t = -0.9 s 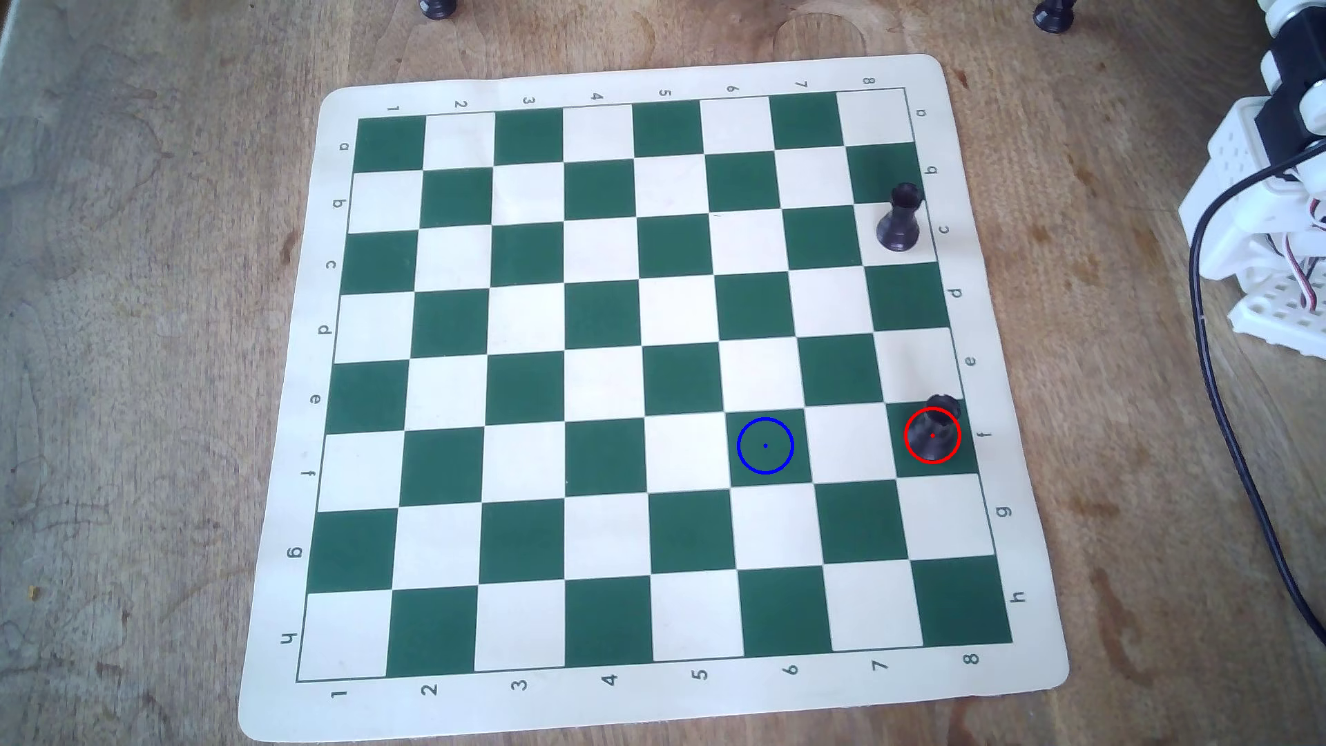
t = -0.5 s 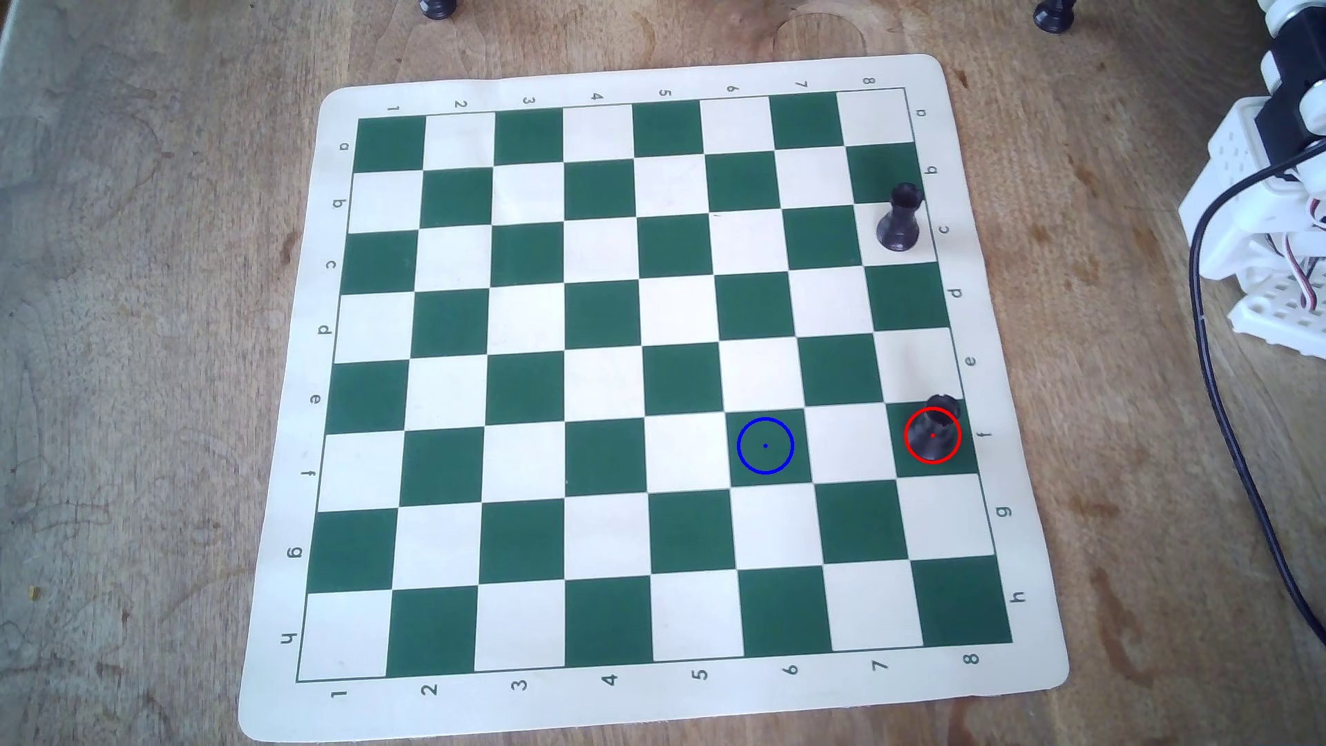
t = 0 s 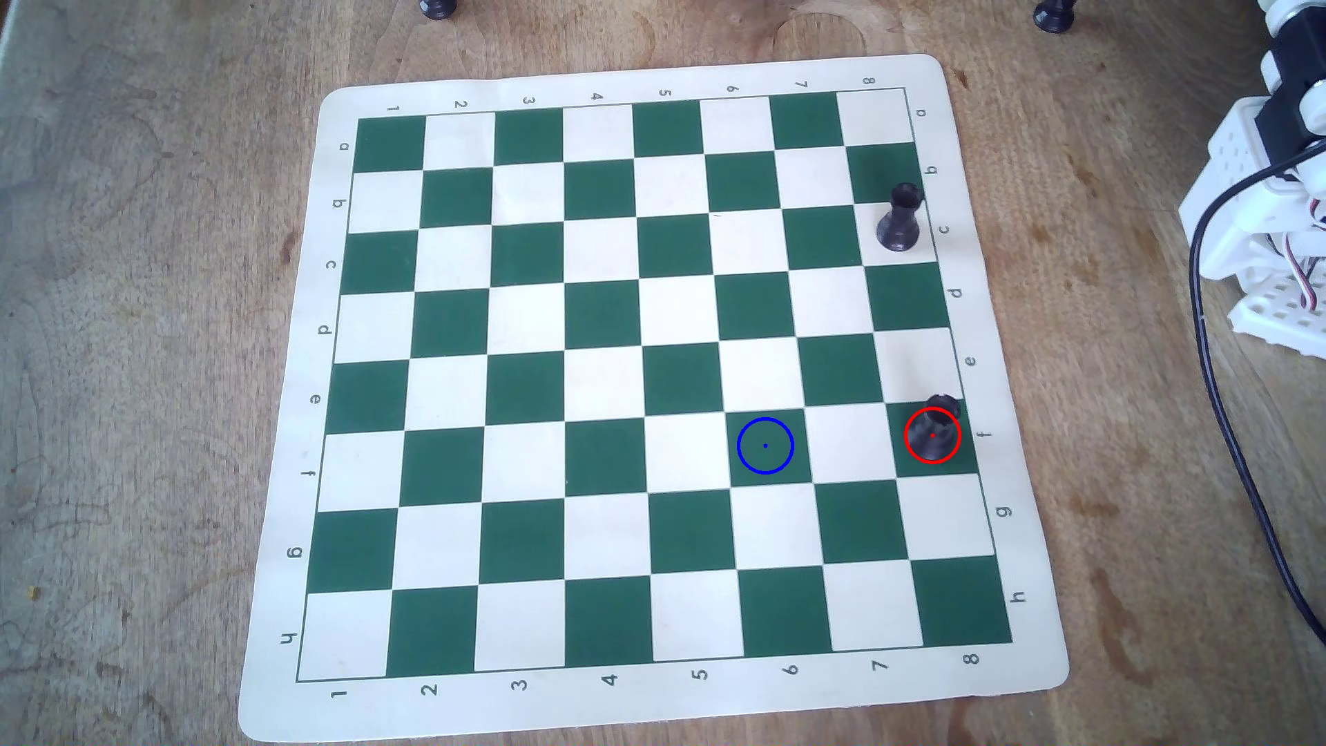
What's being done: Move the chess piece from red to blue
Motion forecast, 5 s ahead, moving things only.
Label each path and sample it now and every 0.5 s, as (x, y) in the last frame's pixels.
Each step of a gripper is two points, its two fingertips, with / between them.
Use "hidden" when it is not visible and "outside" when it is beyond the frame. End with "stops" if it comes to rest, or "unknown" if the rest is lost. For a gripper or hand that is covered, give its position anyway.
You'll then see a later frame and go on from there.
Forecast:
gripper: outside outside outside outside outside outside/(945, 27) (1005, 16)/(1015, 95) (1082, 253)/(1092, 311) (1075, 342)/(1096, 400) (1000, 316)/(1026, 381) (968, 357)/(992, 419)

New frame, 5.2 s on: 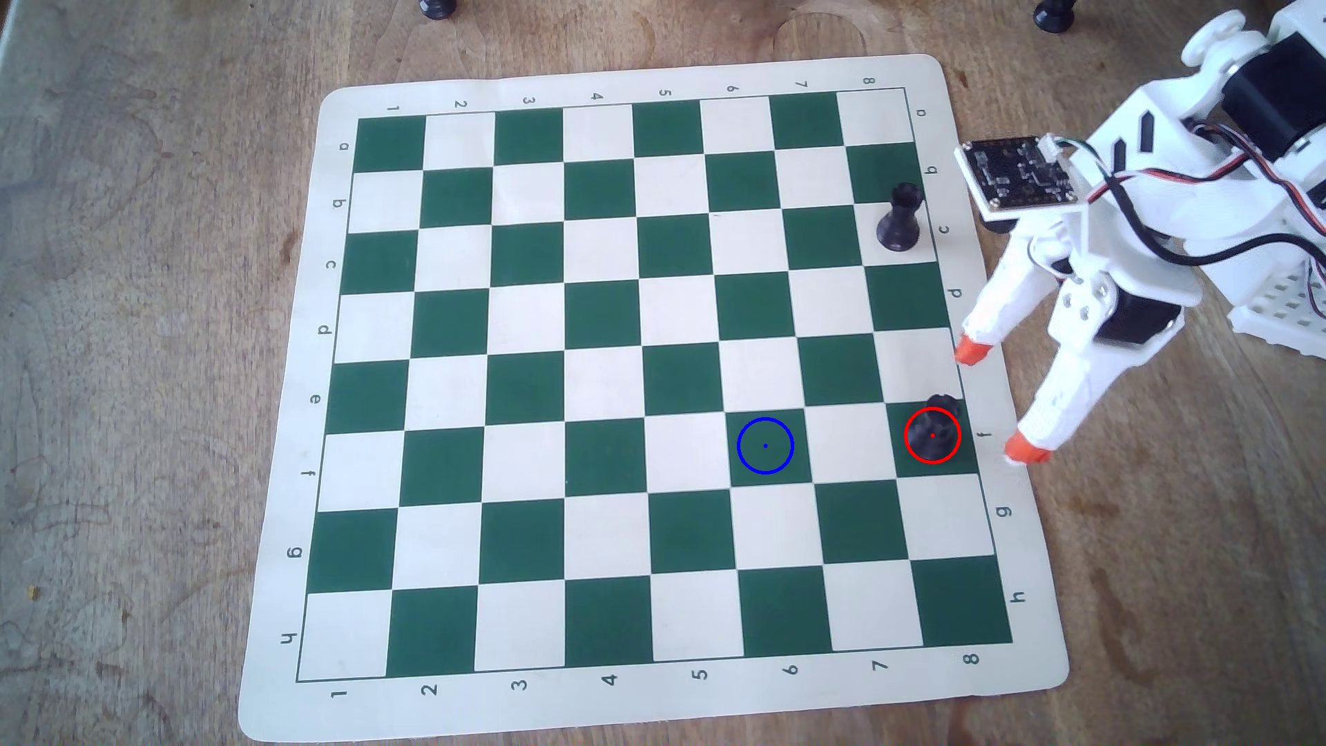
black chess rook: (934, 429) (934, 429) (934, 423) (933, 417) (945, 400) (857, 412) (770, 424) stops
gripper: (956, 377)/(980, 437) (932, 411)/(952, 460) (916, 409)/(930, 445) (909, 408)/(914, 420) (925, 398)/(930, 410) (849, 366)/(855, 379) (725, 433)/(729, 446) (742, 433)/(745, 446) (739, 435)/(751, 502) (675, 342)/(690, 436) (871, 282)/(906, 363)

